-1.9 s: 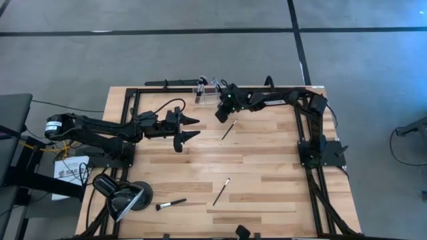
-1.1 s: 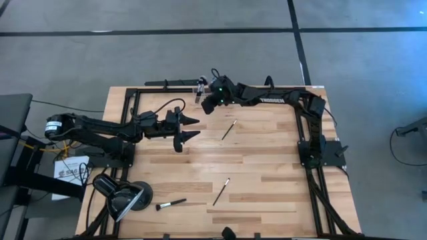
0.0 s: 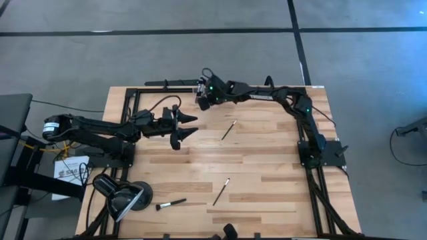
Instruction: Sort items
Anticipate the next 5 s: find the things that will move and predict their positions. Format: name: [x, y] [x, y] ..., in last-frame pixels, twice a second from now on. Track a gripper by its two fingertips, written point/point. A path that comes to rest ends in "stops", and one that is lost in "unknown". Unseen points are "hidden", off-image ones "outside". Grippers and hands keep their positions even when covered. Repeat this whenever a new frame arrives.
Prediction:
robot's left gripper: [198, 118]/[198, 128] [198, 119]/[198, 128] [198, 119]/[198, 128] [198, 119]/[198, 129] [198, 120]/[199, 129] [198, 119]/[199, 128] [214, 124]/[217, 131] [226, 124]/[230, 132] [231, 118]/[235, 125] [225, 123]/[230, 130] [223, 122]/[226, 127]
robot's right gripper: [207, 101]/[207, 101] [209, 101]/[209, 101] [208, 97]/[208, 97] [208, 101]/[208, 101] [223, 107]/[223, 107] [246, 118]/[246, 118] [251, 114]/[251, 114] [260, 113]/[260, 113] [265, 110]/[265, 110] [267, 102]/[267, 102] [267, 101]/[267, 101]

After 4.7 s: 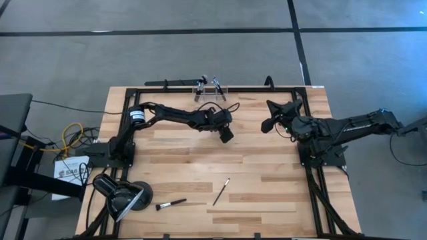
thin black makeup brush: hidden hidden hidden hidden [211, 130] [211, 131] [210, 133] [211, 131] [213, 121] [215, 111] [217, 101]
robot's left gripper: [223, 121]/[227, 127] [222, 126]/[225, 131] [222, 134]/[222, 134] [220, 131]/[220, 131] [214, 127]/[214, 127] [212, 129]/[212, 129] [212, 131]/[212, 131] [212, 130]/[212, 131] [212, 130]/[212, 130] [210, 122]/[210, 128] [203, 114]/[203, 123]
robot's right gripper: [267, 101]/[267, 101] [267, 101]/[267, 101] [267, 101]/[267, 101] [253, 113]/[253, 113] [228, 124]/[229, 119] [212, 131]/[213, 124] [210, 139]/[210, 132] [209, 135]/[209, 128] [209, 131]/[209, 130] [210, 124]/[210, 124] [220, 90]/[220, 89]

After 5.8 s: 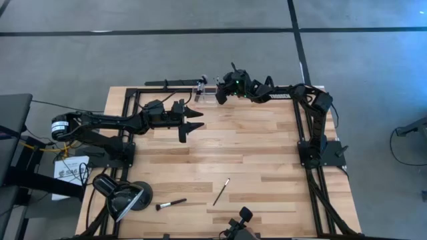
thick black makeup brush: [171, 203] [171, 203] [171, 203] [171, 203] [171, 203] [171, 203] [171, 203] [171, 203] [171, 203] [169, 199] [173, 188]
robot's left gripper: [203, 115]/[204, 124] [203, 115]/[204, 124] [203, 118]/[204, 126] [204, 133]/[204, 141] [192, 165]/[191, 173] [180, 178]/[180, 187] [176, 189]/[177, 198] [173, 194]/[173, 203] [174, 194]/[175, 204] [173, 190]/[173, 196] [177, 187]/[176, 189]
robot's right gripper: [218, 85]/[219, 85] [219, 89]/[221, 87] [220, 97]/[223, 94] [226, 132]/[228, 129] [232, 155]/[234, 151] [231, 154]/[233, 150] [232, 156]/[233, 152] stops

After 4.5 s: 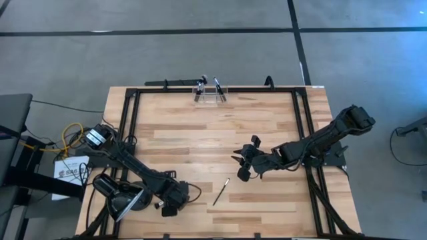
thick black makeup brush: [169, 199] [173, 188] [178, 176] [194, 155] [202, 152] [205, 153] [207, 151] [207, 151] [206, 151] [206, 151] [216, 138]
robot's left gripper: [173, 190]/[173, 196] [177, 187]/[176, 189] [197, 166]/[197, 167] [200, 154]/[200, 155] [205, 158]/[205, 158] [208, 161]/[207, 161] [209, 159]/[209, 158] [209, 159]/[209, 158] [208, 160]/[208, 160] [208, 160]/[207, 159] [210, 148]/[210, 155]
robot's right gripper: [232, 156]/[233, 153] [232, 159]/[233, 155] [230, 159]/[231, 155] [227, 152]/[228, 150] [218, 143]/[218, 141] [213, 140]/[213, 137] [213, 143]/[214, 139] [208, 145]/[209, 141] [198, 149]/[198, 145] [198, 148]/[198, 147] [209, 135]/[208, 133]

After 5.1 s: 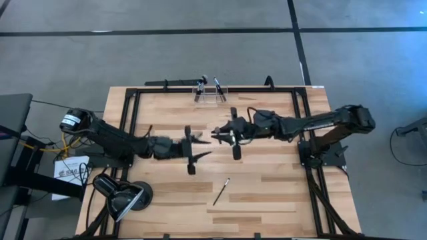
thick black makeup brush: [218, 135] [216, 152] [213, 147] [213, 146] [213, 144] [206, 118] [197, 93] [196, 85] [196, 84] [195, 82] [198, 84]
robot's left gripper: [211, 144]/[212, 152] [214, 143]/[213, 152] [221, 144]/[220, 153] [220, 142]/[219, 151] [219, 143]/[219, 145] [212, 120]/[213, 122] [196, 85]/[198, 87] [200, 83]/[201, 84] [195, 79]/[197, 80] [195, 78]/[197, 79] [200, 82]/[201, 83]
robot's right gripper: [211, 136]/[211, 134] [209, 153]/[209, 150] [206, 147]/[206, 145] [206, 148]/[206, 145] [206, 149]/[206, 143] [222, 149]/[223, 136] [226, 148]/[227, 137] [224, 143]/[225, 134] stops

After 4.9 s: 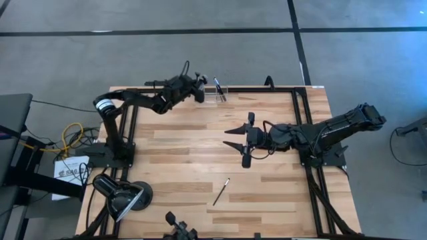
robot's left gripper: [200, 81]/[202, 82] [199, 86]/[200, 87] [198, 85]/[202, 88] [200, 93]/[204, 98] [195, 100]/[197, 105] [189, 101]/[190, 106] [182, 95]/[183, 100] [177, 85]/[178, 91] stops
robot's right gripper: [224, 141]/[225, 133] [224, 141]/[225, 133] [224, 141]/[225, 133] [226, 138]/[228, 131] [215, 156]/[217, 150] [216, 179]/[220, 174] [223, 187]/[229, 183] [225, 184]/[231, 182] [223, 186]/[229, 184] [224, 187]/[230, 185] [228, 189]/[232, 187]

